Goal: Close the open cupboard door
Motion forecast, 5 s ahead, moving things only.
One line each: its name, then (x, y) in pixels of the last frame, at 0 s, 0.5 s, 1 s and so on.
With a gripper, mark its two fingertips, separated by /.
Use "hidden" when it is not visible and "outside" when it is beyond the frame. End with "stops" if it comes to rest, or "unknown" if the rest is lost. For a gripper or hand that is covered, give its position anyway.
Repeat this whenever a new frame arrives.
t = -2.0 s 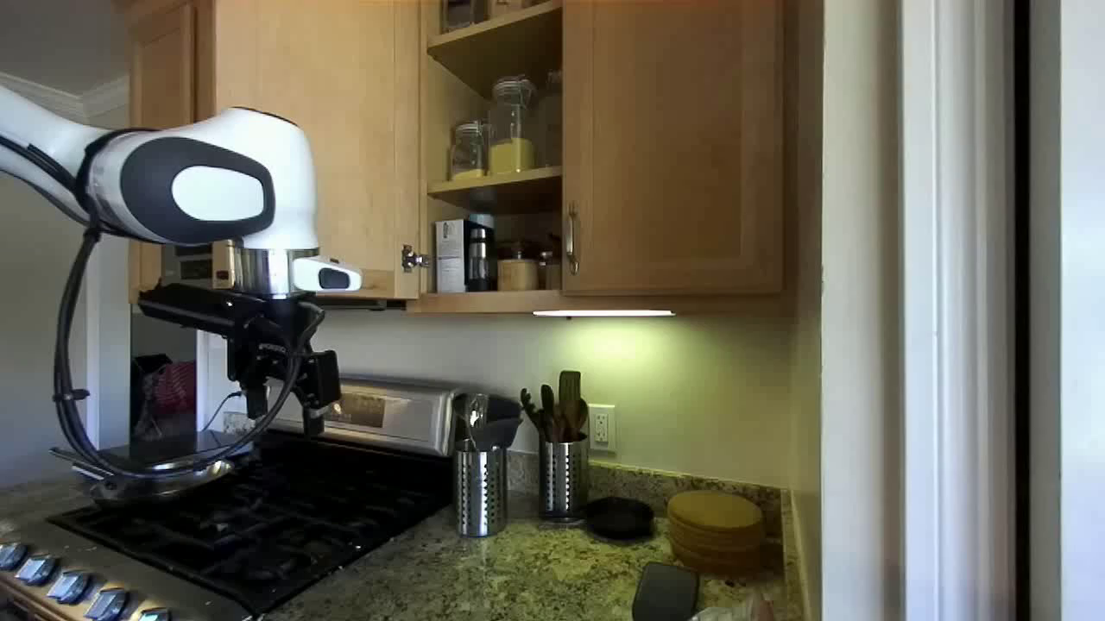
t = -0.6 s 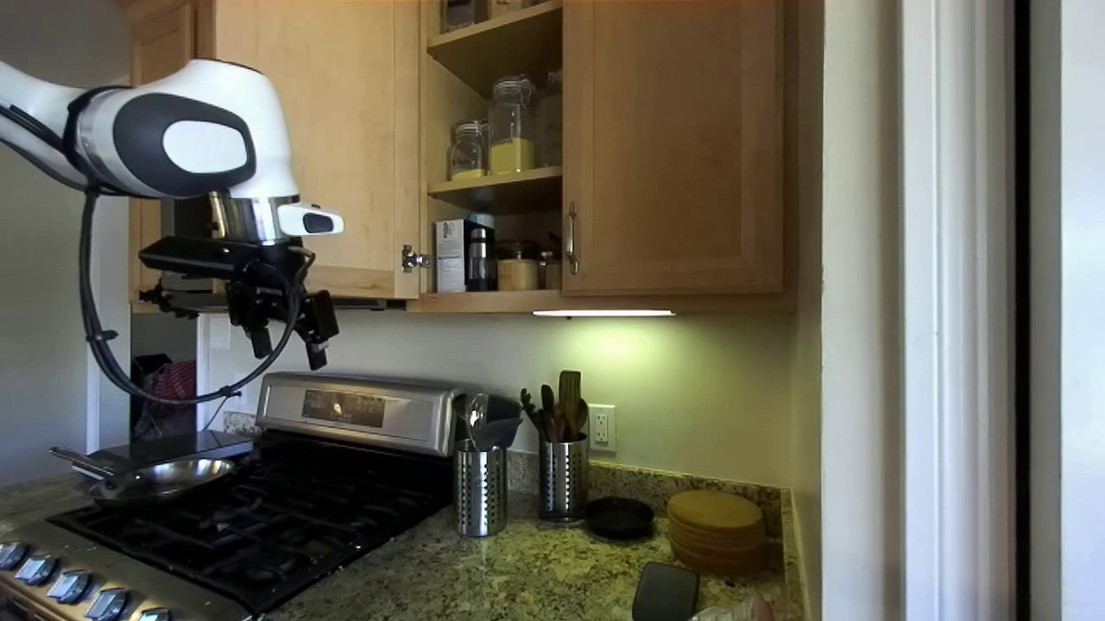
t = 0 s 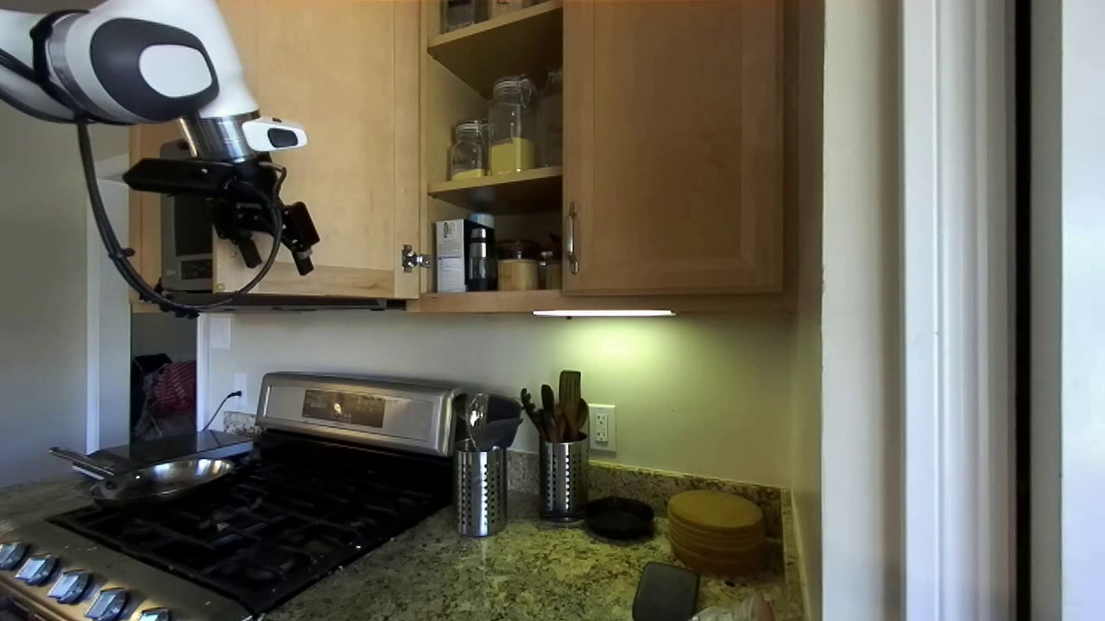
wooden cupboard door: (319, 141) (319, 141) (319, 141) (319, 141) (319, 141) (320, 141) (323, 141) (333, 141) (350, 141) (370, 141) (389, 141)
gripper: (306, 274)/(259, 268) (297, 221)/(247, 215) (262, 211)/(204, 200) (256, 203)/(197, 191) (253, 194)/(196, 183) (269, 189)/(216, 181) (288, 191)/(238, 188) (300, 179)/(253, 183) (361, 161)/(322, 177) (418, 190)/(383, 209) (414, 190)/(381, 213)

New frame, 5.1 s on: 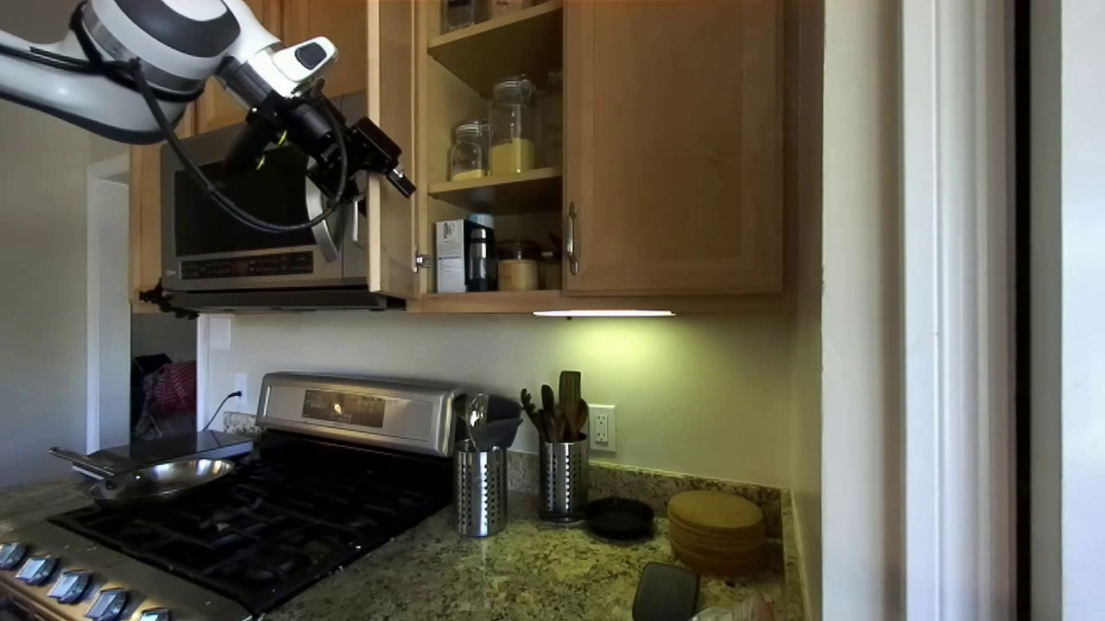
wooden cupboard door: (392, 141) (385, 141) (379, 141) (373, 141) (373, 141) (377, 141) (394, 141) (428, 142) (456, 143) (462, 143) (467, 144)
gripper: (411, 192)/(378, 216) (373, 242)/(339, 263) (256, 213)/(214, 229) (252, 200)/(205, 205) (303, 223)/(261, 224) (344, 226)/(326, 228) (383, 243)/(383, 244) (429, 250)/(428, 251) (428, 261)/(422, 264) (366, 309)/(342, 314) (286, 336)/(251, 340)

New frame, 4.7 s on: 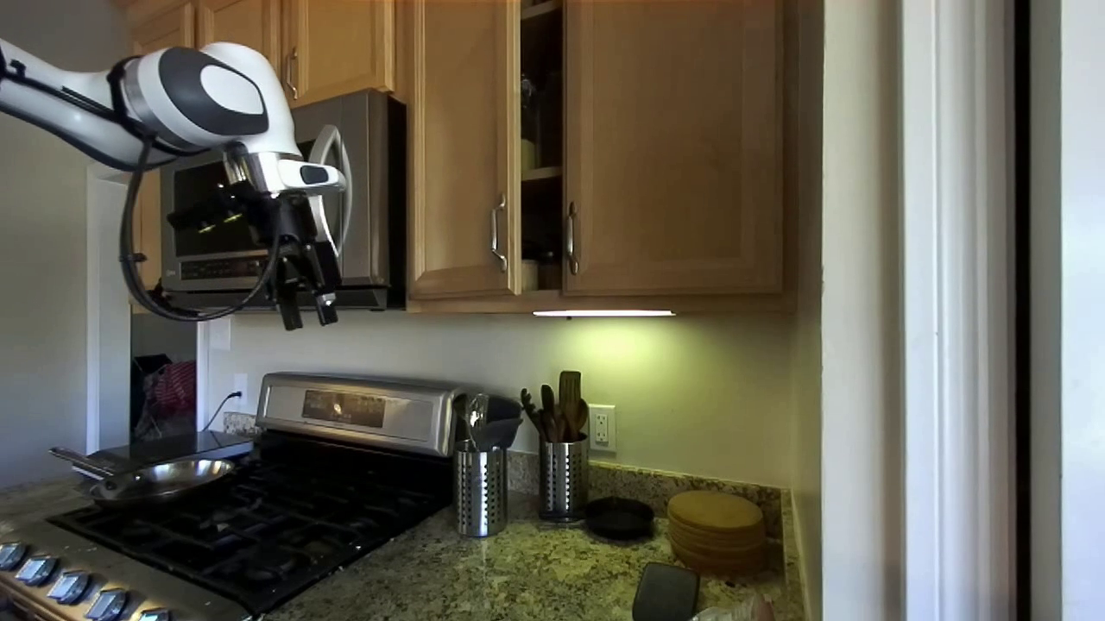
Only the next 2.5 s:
gripper: (331, 323)/(299, 328) (243, 353)/(211, 353) (200, 365)/(170, 362) stops

